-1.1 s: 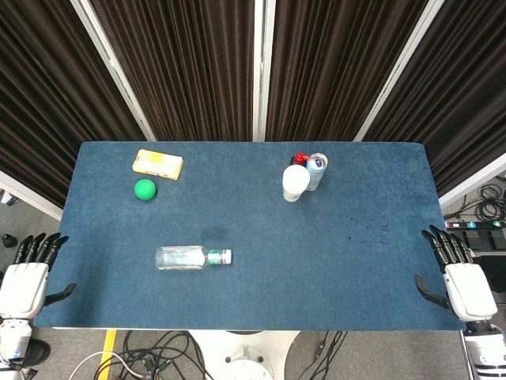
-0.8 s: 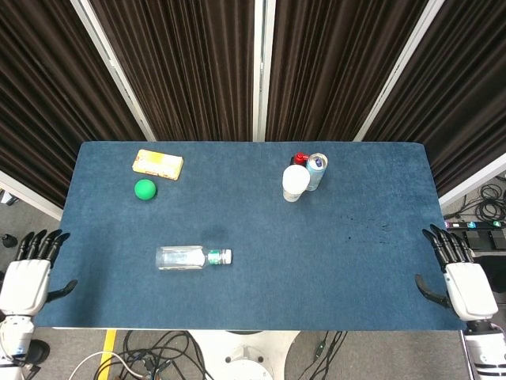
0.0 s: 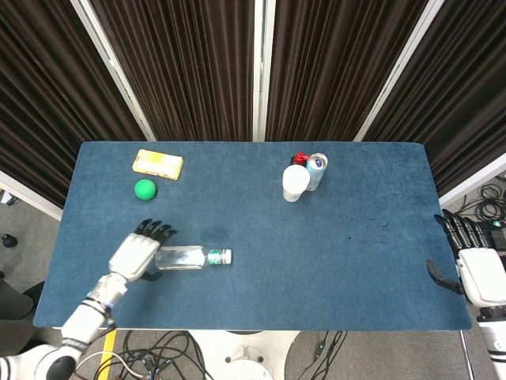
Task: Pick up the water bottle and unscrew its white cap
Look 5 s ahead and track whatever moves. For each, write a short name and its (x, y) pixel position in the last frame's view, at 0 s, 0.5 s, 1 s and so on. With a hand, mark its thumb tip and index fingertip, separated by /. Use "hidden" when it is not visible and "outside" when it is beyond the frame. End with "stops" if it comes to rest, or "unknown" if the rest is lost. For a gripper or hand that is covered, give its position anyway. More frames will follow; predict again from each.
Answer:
clear plastic water bottle: (191, 257) (191, 257) (194, 255) (208, 251) (234, 254) (243, 255) stops
white bottle cap: (228, 256) (228, 256) (230, 253) (242, 242) (265, 247) (271, 248) (272, 247) (273, 251) (275, 251) stops
left robot hand: (161, 275)/(176, 231) (171, 270)/(189, 234) (176, 269)/(187, 240) (199, 267)/(198, 239) (226, 270)/(225, 241) (235, 272)/(234, 241) (236, 272)/(235, 241) stops
right robot hand: (429, 261)/(435, 215) (425, 260)/(431, 215) (423, 261)/(428, 215) (398, 257)/(398, 212) (329, 254)/(314, 219) (301, 265)/(288, 227) (295, 272)/(280, 234) (292, 278)/(277, 239) (290, 283)/(273, 243) (288, 289)/(269, 249) (290, 283)/(273, 244)

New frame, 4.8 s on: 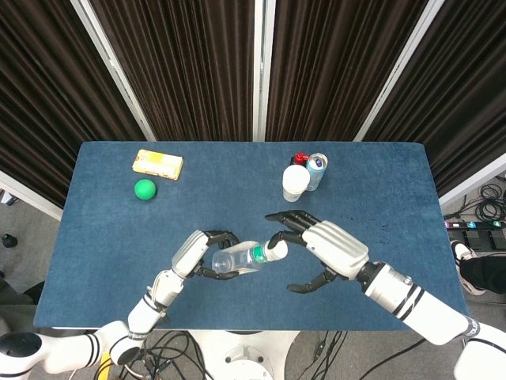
clear plastic water bottle: (246, 256) (247, 256) (247, 256) (248, 256) (248, 256) (247, 256) (247, 255) (245, 254) (230, 252) (216, 251) (212, 252)
white bottle cap: (277, 249) (278, 250) (278, 250) (279, 250) (279, 248) (278, 248) (279, 247) (281, 244) (303, 238) (322, 241) (319, 251)
left robot hand: (239, 273)/(238, 241) (240, 273)/(240, 242) (240, 274)/(240, 242) (241, 274)/(241, 242) (241, 273)/(241, 242) (240, 273)/(240, 241) (240, 273)/(240, 241) (238, 272)/(237, 240) (222, 266)/(224, 238) (204, 264)/(213, 235) (183, 264)/(198, 224)
right robot hand: (287, 287)/(269, 247) (293, 276)/(278, 238) (292, 275)/(276, 238) (288, 265)/(272, 234) (284, 259)/(272, 235) (285, 260)/(273, 236) (284, 259)/(272, 237) (284, 256)/(274, 234) (305, 250)/(297, 228) (324, 253)/(318, 231) (322, 261)/(316, 241)

